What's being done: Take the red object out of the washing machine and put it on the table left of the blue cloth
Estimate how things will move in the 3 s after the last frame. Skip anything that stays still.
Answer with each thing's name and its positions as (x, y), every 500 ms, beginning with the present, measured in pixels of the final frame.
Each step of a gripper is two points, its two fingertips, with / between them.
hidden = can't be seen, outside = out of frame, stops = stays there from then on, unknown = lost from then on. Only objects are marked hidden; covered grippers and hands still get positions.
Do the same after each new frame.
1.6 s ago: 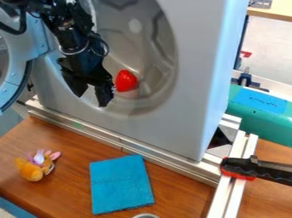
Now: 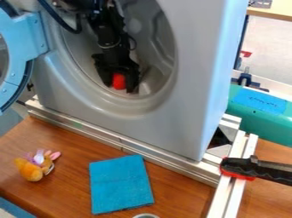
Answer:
red toy strawberry: (122, 80) (117, 82) (93, 113) (63, 151) (48, 181) (52, 194) (55, 195)
black robot gripper: (108, 86)/(130, 92) (105, 88)/(126, 94) (80, 118)/(100, 126) (50, 155)/(69, 166) (33, 184)/(52, 197) (37, 199)/(56, 212) (37, 200)/(59, 213)

